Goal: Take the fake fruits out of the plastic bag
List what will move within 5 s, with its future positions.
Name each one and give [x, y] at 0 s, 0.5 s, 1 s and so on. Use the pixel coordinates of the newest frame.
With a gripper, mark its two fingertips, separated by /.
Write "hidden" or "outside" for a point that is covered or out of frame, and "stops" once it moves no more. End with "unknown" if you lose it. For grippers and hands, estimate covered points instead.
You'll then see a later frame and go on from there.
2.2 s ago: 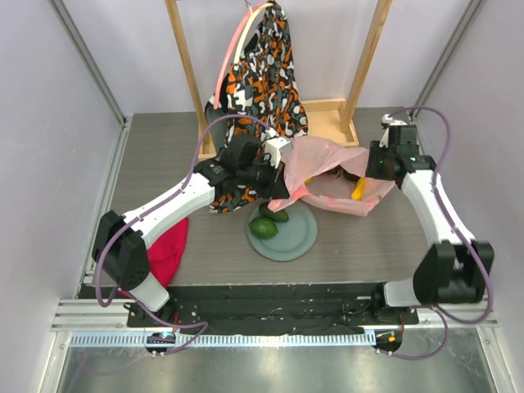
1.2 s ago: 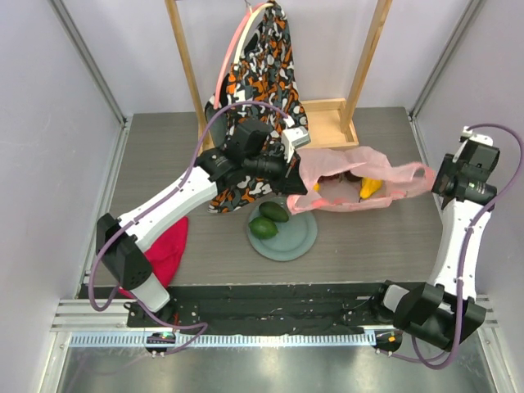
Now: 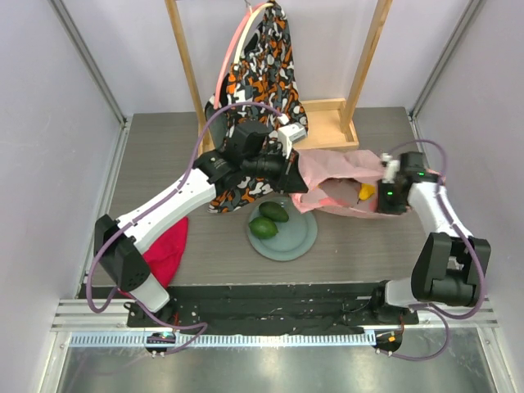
pink plastic bag: [347, 183] [370, 197] [359, 203] [350, 203] [351, 195] [350, 201] [346, 200] [345, 198] [344, 194] [339, 189] [341, 184]
round yellow-orange fruit: hidden [328, 205] [342, 209] [331, 207] [329, 203] [329, 202] [328, 201] [326, 200] [322, 201] [318, 198] [319, 188]
yellow pear: [368, 191] [386, 197] hidden [378, 210] hidden [382, 214] [381, 212] hidden [373, 209] hidden hidden
robot's left gripper: [308, 189]/[308, 189] [331, 196]/[332, 196] [307, 206]/[307, 206] [290, 219]/[290, 219] [293, 211]/[293, 211] [295, 209]/[295, 209] [295, 210]/[295, 210] [286, 197]/[286, 197] [285, 206]/[285, 206] [288, 204]/[288, 204] [289, 202]/[289, 202]
robot's right gripper: [375, 215]/[380, 215] [411, 219]/[418, 219] [345, 216]/[352, 212] [369, 205]/[385, 202] [367, 210]/[380, 201] [346, 203]/[351, 201] [328, 200]/[352, 199] [327, 188]/[348, 188] [320, 196]/[334, 196] [311, 200]/[331, 201] [310, 192]/[325, 192]

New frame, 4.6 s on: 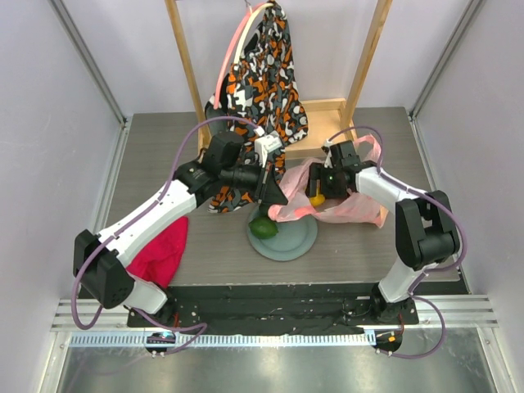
pink plastic bag: [337, 188] [343, 182] [340, 173] [341, 162] [341, 163] [340, 167] [340, 172] [339, 177] [336, 181] [340, 188] [344, 189]
round yellow-orange fruit: [317, 196] [320, 184] [319, 181] [299, 206] [293, 213] [293, 213] [295, 214] [296, 215] [296, 215] hidden hidden
yellow pear: hidden [370, 192] [371, 192] hidden hidden hidden hidden hidden [360, 201] hidden [370, 200]
bunch of red grapes: hidden hidden hidden [346, 174] [343, 175] [339, 176] hidden hidden [332, 177] [340, 180] [346, 184]
robot's left gripper: [288, 202]/[288, 202] [289, 201]/[289, 201] [296, 180]/[296, 180] [292, 150]/[292, 150] [286, 157]/[286, 157] [286, 158]/[286, 158] [286, 166]/[286, 166] [291, 194]/[291, 194] [286, 195]/[286, 195] [279, 220]/[279, 220] [284, 220]/[284, 220]
robot's right gripper: [308, 196]/[326, 197] [315, 189]/[330, 186] [325, 188]/[340, 178] [294, 222]/[301, 206] [299, 209]/[309, 194] [294, 217]/[305, 197] [315, 201]/[334, 176] [323, 177]/[333, 168] [358, 204]/[358, 204] [383, 225]/[383, 225] [381, 198]/[388, 194]

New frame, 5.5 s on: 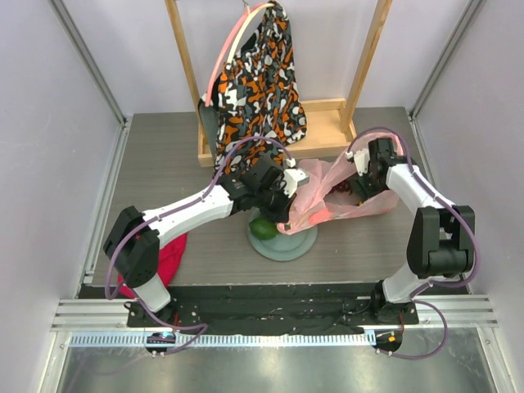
pink plastic bag: [344, 187] [342, 188] [344, 186] [344, 191] [345, 190] [347, 183] [346, 185] [349, 178] [351, 168] [352, 162] [352, 159]
yellow pear: [367, 199] hidden [376, 193] [378, 189] [380, 186] hidden hidden [372, 174] [359, 170] [328, 198] [308, 231]
bunch of red grapes: [346, 184] [345, 183] [346, 178] [348, 177] [350, 178] [348, 183] hidden [350, 180] [348, 179] [348, 175] [347, 173]
robot's left gripper: [288, 220]/[288, 220] [288, 220]/[288, 220] [295, 211]/[295, 211] [294, 216]/[294, 216] [300, 218]/[300, 218] [301, 220]/[301, 220] [301, 221]/[301, 221] [306, 213]/[306, 213] [299, 191]/[299, 191] [297, 172]/[297, 172] [296, 172]/[296, 172]
robot's right gripper: [366, 206]/[382, 196] [373, 209]/[381, 201] [365, 174]/[365, 174] [369, 216]/[371, 214] [370, 214]/[378, 208] [366, 198]/[375, 186] [372, 205]/[373, 190] [358, 172]/[359, 169] [346, 181]/[348, 179] [298, 190]/[299, 186] [294, 239]/[294, 235]

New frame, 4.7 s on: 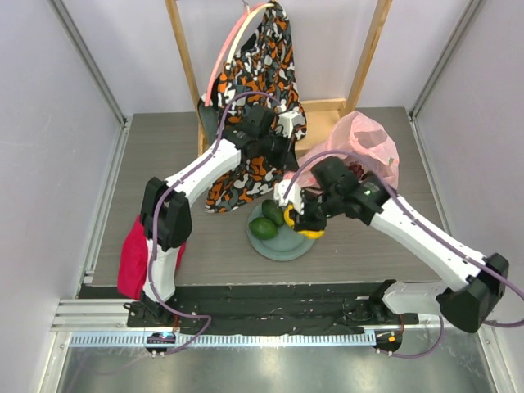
pink plastic bag: [354, 156] [350, 162] [350, 164] [350, 165] [344, 170] [344, 186] [339, 190] [338, 189] [340, 186] [348, 169] [341, 164]
yellow pear: [309, 229] [306, 232] hidden [293, 236] stops
dark purple mangosteen: hidden [371, 180] [371, 180] [371, 180] hidden [368, 180] hidden hidden hidden [349, 163] [336, 166]
robot's left gripper: [298, 169]/[298, 169] [294, 172]/[294, 172] [293, 175]/[293, 175] [293, 176]/[294, 176] [292, 186]/[292, 186] [293, 213]/[293, 213] [294, 219]/[294, 219] [293, 219]/[293, 219] [294, 218]/[294, 218] [308, 202]/[308, 202] [301, 180]/[304, 182]
robot's right gripper: [295, 227]/[295, 223] [291, 237]/[290, 234] [292, 241]/[291, 231] [286, 237]/[283, 221] [329, 175]/[329, 175] [348, 223]/[348, 223] [356, 195]/[359, 193] [354, 191]/[372, 176] [373, 182]/[384, 174] [354, 167]/[362, 162] [342, 173]/[350, 167]

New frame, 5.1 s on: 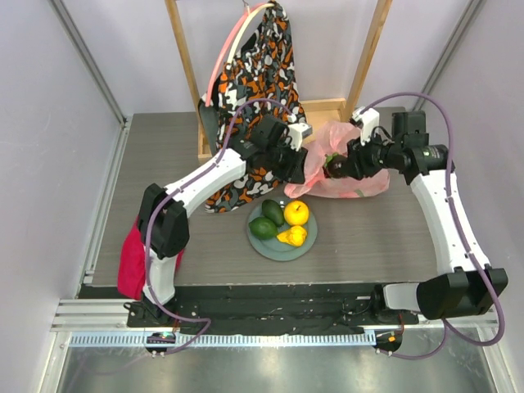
pink plastic bag: [341, 164] [337, 162] [344, 170] [344, 171] [343, 172] [331, 180] [331, 180] [333, 177] [336, 172] [338, 169] [361, 160]
dark purple mangosteen: [335, 166] [288, 204] [273, 242] [276, 245] stops
bunch of red grapes: hidden [340, 168] [340, 173] [340, 173] [340, 173] hidden hidden [334, 178] [334, 175] [337, 163] [352, 160]
robot's left gripper: [296, 176]/[304, 181] [271, 152]/[285, 159] [265, 155]/[279, 164] [263, 156]/[277, 164] [264, 155]/[278, 164] [265, 161]/[278, 171] [282, 197]/[294, 207] [290, 197]/[290, 197] [300, 191]/[301, 191] [303, 191]/[303, 191] [323, 165]/[323, 165]
robot's right gripper: [342, 170]/[349, 164] [296, 211]/[298, 200] [277, 242]/[277, 232] [282, 246]/[282, 235] [278, 244]/[279, 222] [325, 207]/[330, 196] [328, 198]/[334, 191] [339, 191]/[350, 182] [329, 175]/[344, 169] [335, 162]/[335, 162] [354, 160]/[354, 160]

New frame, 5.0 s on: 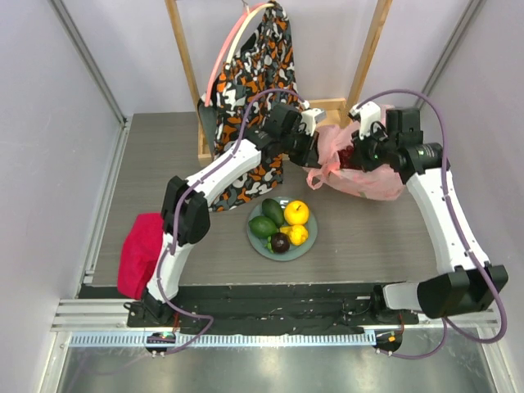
pink plastic bag: [360, 157] [370, 187] [368, 185] [381, 180] [382, 189] [394, 188] [395, 187] [395, 186] [395, 185] [393, 184] [388, 182]
bunch of red grapes: [350, 158] [365, 178] [355, 155] [371, 132] [347, 157] [285, 207] [277, 216] [276, 223] stops
robot's left gripper: [321, 166]/[321, 166] [318, 168]/[318, 168] [314, 165]/[314, 165] [336, 129]/[343, 131] [287, 112]/[310, 120] [235, 102]/[260, 119] [211, 123]/[236, 132] [213, 122]/[236, 130] [219, 122]/[241, 128] [219, 124]/[240, 130] [168, 154]/[196, 156]
robot's right gripper: [353, 159]/[353, 159] [371, 176]/[371, 176] [371, 151]/[371, 151] [389, 130]/[389, 130] [365, 150]/[365, 150] [297, 192]/[297, 192] [284, 204]/[284, 204] [285, 211]/[286, 211] [290, 218]/[295, 209] [289, 201]/[302, 182] [337, 186]/[365, 171]

